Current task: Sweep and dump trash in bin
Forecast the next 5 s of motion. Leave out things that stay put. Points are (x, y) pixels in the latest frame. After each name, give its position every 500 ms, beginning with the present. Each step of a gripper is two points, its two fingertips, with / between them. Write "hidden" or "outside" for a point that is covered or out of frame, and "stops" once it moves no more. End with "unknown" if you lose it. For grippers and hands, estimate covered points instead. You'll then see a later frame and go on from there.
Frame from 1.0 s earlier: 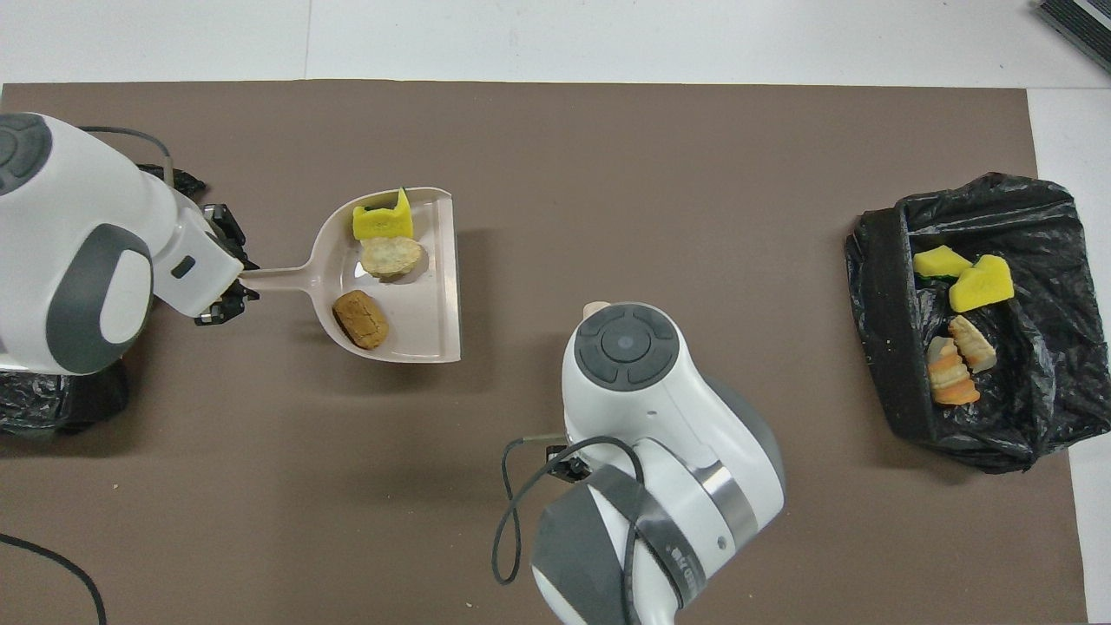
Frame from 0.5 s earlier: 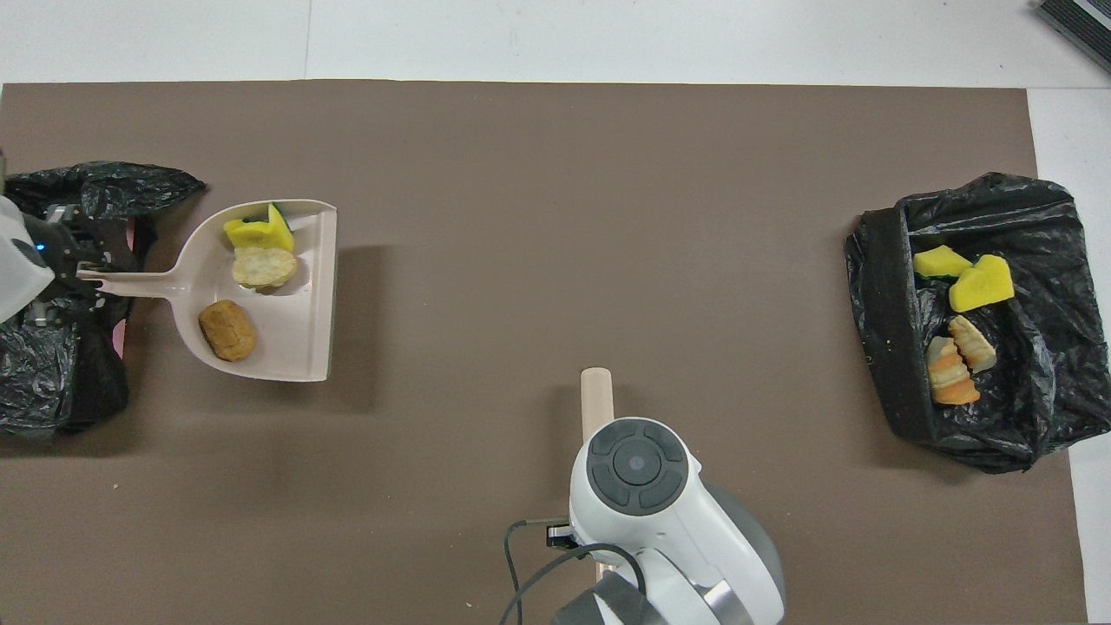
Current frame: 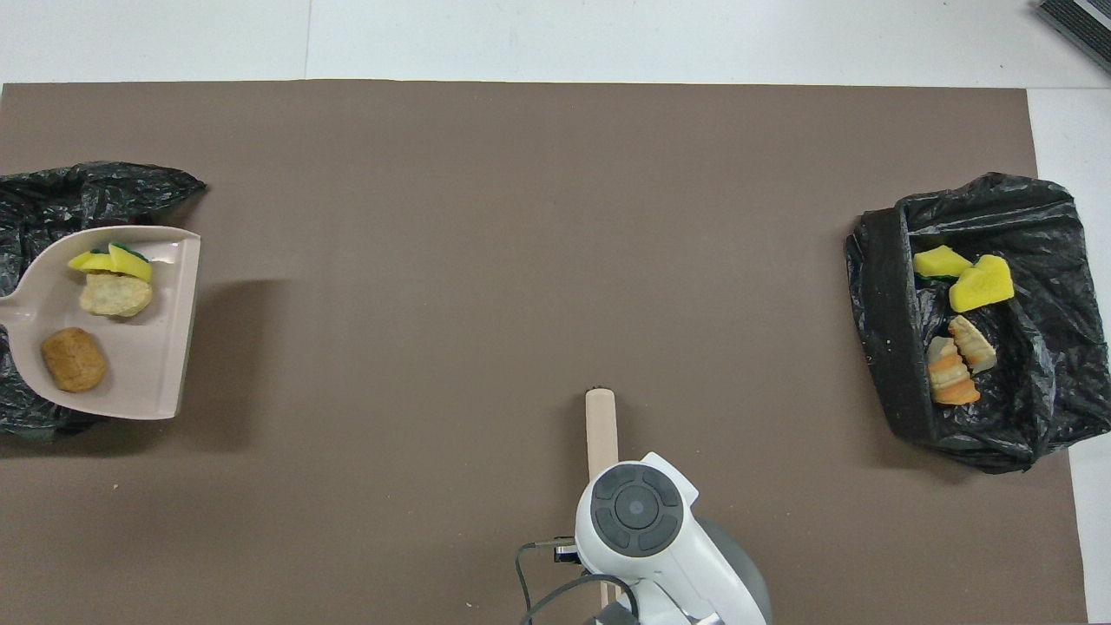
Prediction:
beige dustpan: (90, 319) (9, 326) (0, 309) (0, 289) hidden hidden (9, 276) (99, 260) (197, 253) (303, 264) (402, 245)
yellow and green sponge piece: (111, 262) (13, 269) hidden hidden hidden (6, 218) (43, 229) hidden hidden hidden (54, 222)
pale bread piece with orange crust: (116, 295) (14, 302) hidden (33, 269) (56, 273) (56, 273) (56, 273) (56, 273) hidden hidden hidden
brown nugget: (73, 359) hidden hidden (57, 318) (57, 321) (57, 321) (57, 321) (57, 321) (57, 321) hidden hidden
robot's left gripper: outside outside outside outside outside outside outside outside (55, 312)/(40, 288) (203, 353)/(183, 334) (352, 353)/(326, 342)
robot's right gripper: (618, 554)/(599, 554) (609, 561)/(591, 562) (613, 559)/(593, 561) (628, 524)/(580, 526) (709, 435)/(644, 424) (852, 336)/(772, 329) (928, 302)/(834, 300) (946, 292)/(850, 290) (980, 289)/(879, 284) (997, 300)/(894, 292) (1022, 303)/(917, 290)

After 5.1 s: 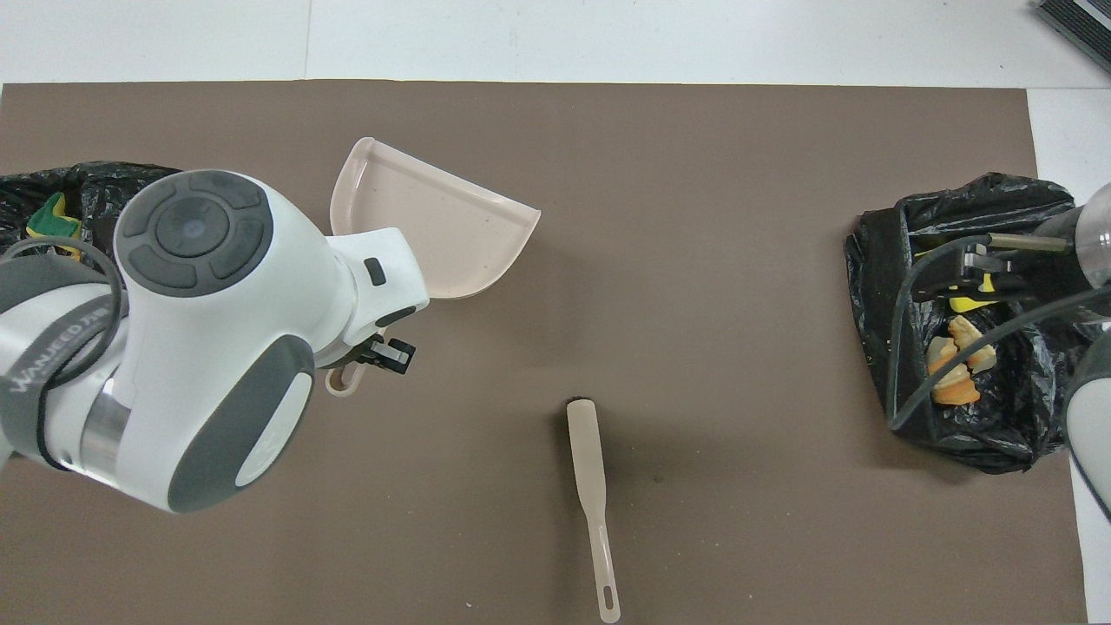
beige dustpan: (422, 240) (506, 234) (560, 247) (575, 265) stops
robot's left gripper: (377, 351)/(351, 341) (492, 348)/(466, 343) (565, 337)/(541, 336) (600, 349)/(577, 350) (597, 311)/(534, 319) (493, 242)/(424, 254) (337, 207)/(262, 211) (217, 227)/(138, 220) (155, 246)/(67, 240) (131, 280)/(38, 272) (132, 290)/(38, 280)

